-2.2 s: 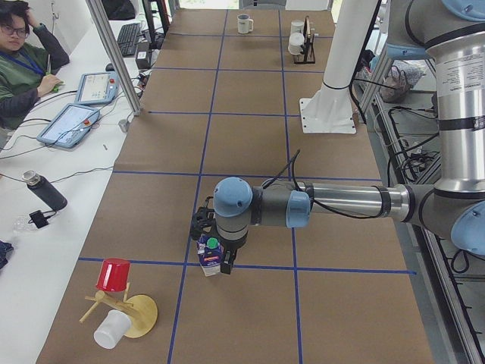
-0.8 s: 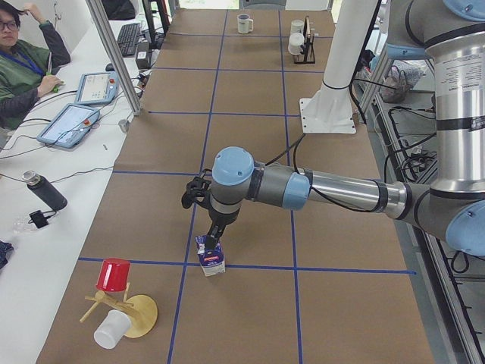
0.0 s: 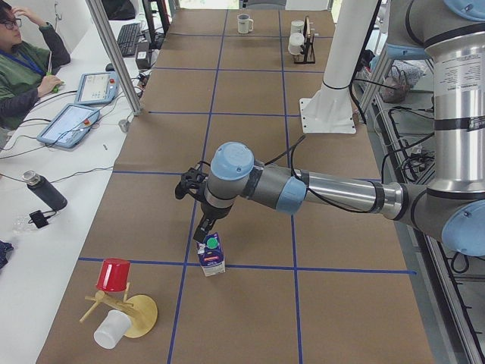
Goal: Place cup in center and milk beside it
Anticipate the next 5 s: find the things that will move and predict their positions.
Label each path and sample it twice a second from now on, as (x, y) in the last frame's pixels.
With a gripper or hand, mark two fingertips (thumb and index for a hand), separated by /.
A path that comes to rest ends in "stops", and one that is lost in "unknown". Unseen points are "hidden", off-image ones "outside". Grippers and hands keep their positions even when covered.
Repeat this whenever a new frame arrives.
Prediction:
white mug: (245, 24) (245, 24) (245, 24) (243, 24) (235, 27) (219, 37) (217, 53) (227, 77) (236, 91) (243, 99) (249, 106)
right gripper: outside outside (243, 23)/(243, 19) (242, 22)/(242, 19) (234, 25)/(234, 22) (219, 33)/(219, 30) (216, 49)/(217, 45) (226, 73)/(226, 69) (234, 88)/(234, 84) (241, 97)/(241, 93) (245, 103)/(245, 99)
hand on the left: (18, 17)/(11, 12) (20, 17)/(14, 11) (22, 17)/(18, 10) (25, 12)/(20, 5) (24, 9)/(18, 4) (19, 15)/(11, 11) (16, 20)/(8, 16) (16, 22)/(8, 19) (17, 22)/(9, 18) (19, 20)/(11, 16) (21, 19)/(13, 15)

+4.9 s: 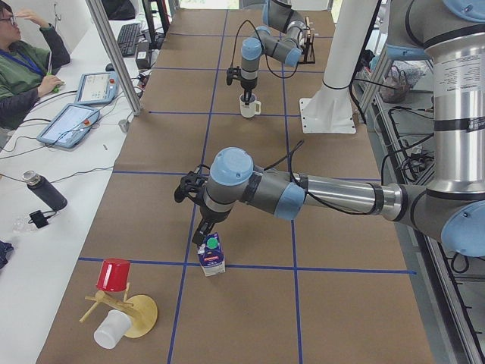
left gripper: (196, 244)/(202, 235) (196, 244)/(202, 235) (196, 244)/(202, 235) (197, 246)/(203, 237) (199, 248)/(204, 239) (202, 256)/(207, 246) (206, 265)/(209, 254) (211, 261)/(212, 250) (211, 260)/(212, 249) (208, 261)/(209, 251) (205, 262)/(208, 252)
right gripper: (247, 105)/(247, 100) (233, 93)/(234, 89) (219, 82)/(220, 78) (224, 53)/(225, 49) (234, 20)/(234, 17) outside outside outside outside outside outside
hand on the left: (20, 18)/(13, 14) (21, 22)/(14, 19) (21, 26)/(15, 23) (15, 27)/(9, 23) (8, 27)/(1, 21) (7, 25)/(1, 19) (8, 23)/(2, 18) (9, 22)/(5, 16) (10, 22)/(5, 16) (13, 27)/(7, 21) (14, 32)/(9, 26)

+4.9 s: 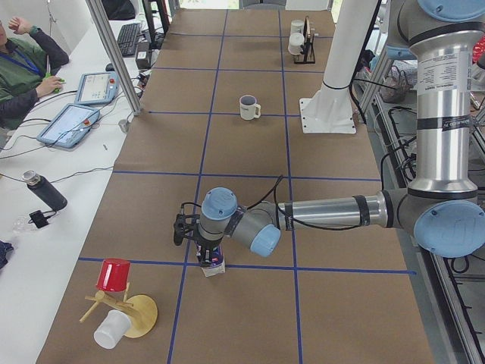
blue and white milk carton: (211, 255) (211, 252) (209, 230) (214, 195) (225, 159) (237, 123) (242, 113) stops
left gripper: (205, 262)/(208, 253) (206, 256)/(208, 248) (205, 230)/(207, 222) (210, 191)/(212, 184) (223, 151)/(224, 145) (235, 111)/(236, 106) (241, 101)/(242, 96) (240, 102)/(241, 97) (232, 107)/(233, 103) (225, 113)/(226, 108) (215, 156)/(217, 150)
hand on the right: (55, 77)/(64, 80) (48, 73)/(58, 79) (39, 64)/(47, 69) (33, 54)/(39, 57) (31, 48)/(36, 48) (29, 42)/(33, 39) (28, 39)/(33, 36) (29, 44)/(34, 42) (30, 57)/(36, 59) (32, 69)/(39, 75) (38, 75)/(46, 80)

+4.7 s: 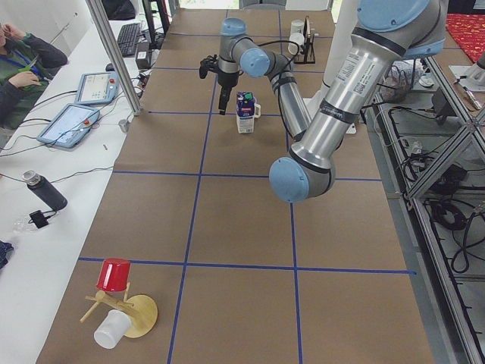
left gripper: (222, 115)/(224, 110) (211, 177)/(213, 170) (200, 240)/(203, 231) (201, 276)/(205, 265) (212, 287)/(216, 276) (217, 291)/(221, 279) (217, 290)/(221, 279) (217, 289)/(221, 278) (217, 289)/(221, 278) stops
hand on the right: (33, 74)/(39, 80) (41, 75)/(49, 80) (49, 77)/(58, 80) (53, 78)/(63, 80) stops

